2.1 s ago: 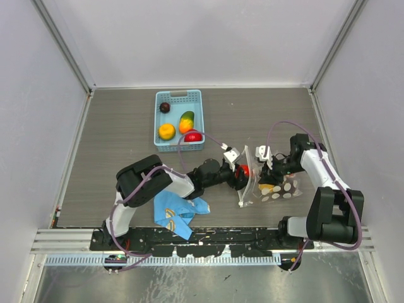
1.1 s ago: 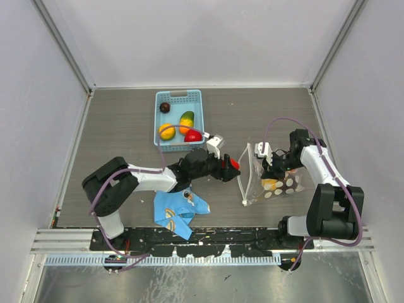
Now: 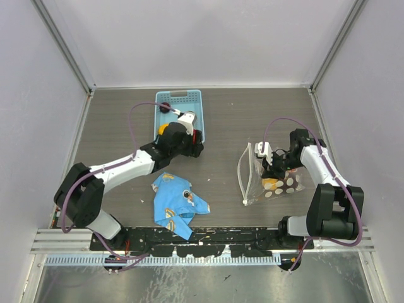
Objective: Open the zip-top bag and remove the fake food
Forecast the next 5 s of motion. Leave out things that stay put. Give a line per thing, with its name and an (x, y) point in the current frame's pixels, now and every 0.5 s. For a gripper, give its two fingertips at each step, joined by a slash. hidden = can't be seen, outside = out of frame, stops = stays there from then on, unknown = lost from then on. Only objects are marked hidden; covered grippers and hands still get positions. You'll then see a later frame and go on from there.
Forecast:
red pear-shaped fruit: (194, 138) (182, 121) (172, 110) (170, 109) (169, 114) (172, 116) stops
robot's left gripper: (189, 143)/(202, 147) (176, 123)/(189, 126) (165, 114)/(178, 114) (160, 110)/(173, 111) (154, 108)/(174, 111) (153, 107)/(173, 109) (163, 113)/(183, 113) (190, 131)/(204, 135) (229, 163)/(236, 177) (244, 172)/(248, 183) (246, 176)/(249, 188)
robot's right gripper: (262, 176)/(262, 176) (262, 176)/(262, 176) (262, 176)/(262, 176) (262, 177)/(262, 177) (262, 177)/(262, 177) (262, 177)/(262, 177) (262, 177)/(262, 177) (262, 177)/(262, 177) (262, 177)/(262, 177) (261, 179)/(261, 179) (275, 178)/(275, 171)

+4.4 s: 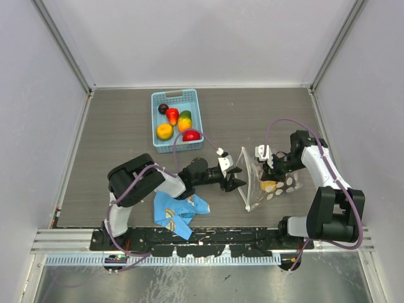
small yellow fruit: (268, 185) (268, 185) (267, 186) (267, 186) (263, 186) (260, 186) (260, 187) (258, 187) (258, 187) (255, 187) (250, 187)
robot's left gripper: (243, 171)/(247, 183) (246, 176)/(249, 188) (246, 179)/(249, 193) (249, 182)/(252, 196) (249, 179)/(254, 198) (250, 179)/(255, 195) (253, 176)/(259, 195) (254, 178)/(261, 197) (256, 182)/(261, 194) (254, 183)/(259, 195) (249, 184)/(254, 195)
robot's right gripper: (261, 179)/(261, 179) (272, 177)/(273, 170) (276, 189)/(275, 182) (274, 188)/(273, 182) (271, 187)/(270, 183) (270, 190)/(269, 184) (269, 189)/(269, 187) (267, 190)/(267, 190) (266, 192)/(266, 192) (269, 190)/(269, 190) (274, 188)/(274, 188)

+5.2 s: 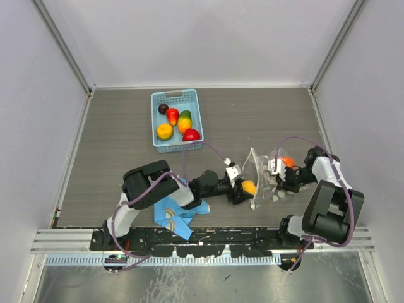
small yellow fruit: (248, 187) (243, 181) (231, 169) (220, 152) (205, 129) hidden hidden (181, 104) (175, 104) stops
robot's left gripper: (247, 183)/(252, 194) (241, 180)/(247, 190) (227, 167)/(235, 174) (216, 153)/(225, 157) (197, 132)/(208, 134) (185, 111)/(197, 110) (179, 105)/(191, 104) (173, 98)/(193, 96) (173, 108)/(191, 106) (199, 137)/(211, 137) (227, 155)/(240, 157)
robot's right gripper: (277, 187)/(277, 187) (279, 185)/(279, 185) (279, 184)/(280, 183) (280, 183)/(280, 180) (279, 182)/(281, 174) (278, 157)/(284, 149) (274, 153)/(282, 147) (273, 153)/(288, 144) (285, 149)/(304, 143) (290, 154)/(308, 154) (291, 158)/(303, 160)

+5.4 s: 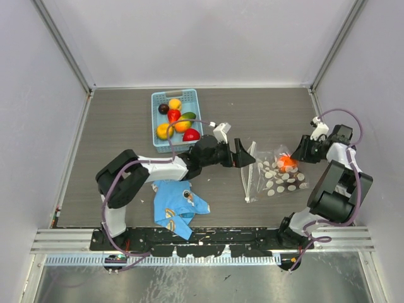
bright orange fruit: (287, 163) (286, 163) (285, 162) (286, 162) (285, 163) (284, 165) (283, 164) (277, 164) (269, 165) stops
robot's left gripper: (240, 159)/(255, 160) (249, 163)/(259, 163) (254, 162)/(254, 162) (250, 166)/(250, 167) (248, 171)/(248, 171) (250, 171)/(251, 171) (252, 170)/(252, 170) (253, 169)/(253, 170) (254, 168)/(255, 169) (246, 169)/(251, 172) (230, 172)/(234, 178)
robot's right gripper: (291, 157)/(297, 158) (292, 157)/(292, 157) (296, 160)/(296, 160) (298, 163)/(298, 163) (295, 165)/(297, 165) (291, 154)/(305, 153) (289, 161)/(294, 161) (289, 164)/(289, 164) (282, 165)/(282, 165) stops

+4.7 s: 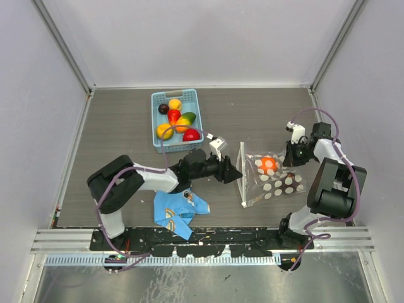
bright orange fruit: (268, 166) (267, 166) (265, 167) (261, 170) (260, 169) (261, 169) (260, 170) (258, 172) (254, 173) (250, 173) (249, 172)
robot's left gripper: (237, 169)/(242, 174) (233, 174)/(236, 180) (241, 174)/(243, 179) (244, 173)/(248, 187) (242, 171)/(249, 186) (242, 171)/(250, 186) (244, 169)/(253, 185) (244, 169)/(254, 185) (246, 168)/(256, 183) stops
robot's right gripper: (284, 165)/(284, 165) (284, 165)/(285, 165) (283, 165)/(283, 165) (274, 165)/(275, 165) (273, 154)/(285, 146) (269, 158)/(270, 158) (268, 165)/(269, 165) (267, 168)/(267, 168) (262, 170)/(263, 170) (258, 171)/(259, 171) (258, 170)/(260, 169)

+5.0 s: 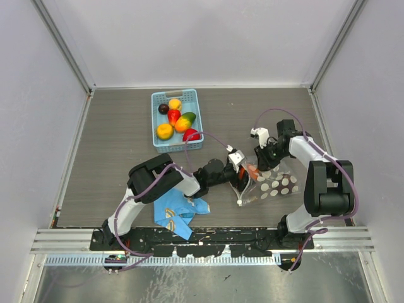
bright orange fruit: (249, 172) (246, 173) (244, 172) (243, 171) (241, 171) (237, 170) (225, 162) (212, 153) (195, 140) (179, 128) (175, 130)
robot's left gripper: (246, 167)/(255, 180) (243, 167)/(252, 180) (241, 166)/(250, 178) (240, 165)/(249, 178) (238, 165)/(247, 178) (234, 165)/(244, 176) (226, 161)/(236, 170) (208, 154)/(220, 158) (189, 141)/(205, 146) (171, 132)/(188, 134) (167, 131)/(186, 131)
robot's right gripper: (258, 170)/(260, 168) (261, 167)/(268, 161) (256, 183)/(258, 169) (258, 183)/(261, 170) (260, 180)/(260, 179) stops

